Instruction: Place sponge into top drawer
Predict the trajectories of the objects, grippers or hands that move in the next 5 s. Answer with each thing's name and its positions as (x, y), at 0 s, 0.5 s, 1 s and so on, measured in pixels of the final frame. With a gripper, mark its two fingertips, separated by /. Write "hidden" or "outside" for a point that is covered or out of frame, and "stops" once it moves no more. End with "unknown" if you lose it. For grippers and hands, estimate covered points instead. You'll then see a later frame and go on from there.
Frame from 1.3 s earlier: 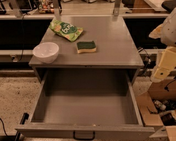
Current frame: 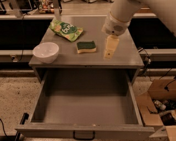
green and yellow sponge: (86, 47) (86, 47) (86, 47) (86, 48) (86, 50) (86, 52) (87, 57) (88, 61) (88, 67) (88, 73) (89, 80)
robot gripper with yellow fingers: (107, 59)/(103, 30) (97, 56)/(95, 31) (91, 55)/(89, 33) (87, 56)/(86, 37) (86, 55)/(85, 42) (85, 55)/(84, 47) (85, 60)/(86, 51) (85, 65)/(87, 55) (84, 71)/(87, 60) (84, 77)/(87, 67) (85, 84)/(88, 74)

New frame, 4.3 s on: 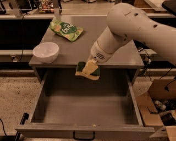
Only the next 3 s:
green and yellow sponge: (88, 71) (89, 78) (90, 85) (90, 92) (90, 99) (89, 105) (89, 107)
robot gripper with yellow fingers: (84, 75)/(87, 64) (85, 82)/(88, 72) (86, 89)/(89, 79) (86, 97)/(90, 87) (86, 104)/(89, 95) (86, 110)/(89, 100) (86, 112)/(89, 103)

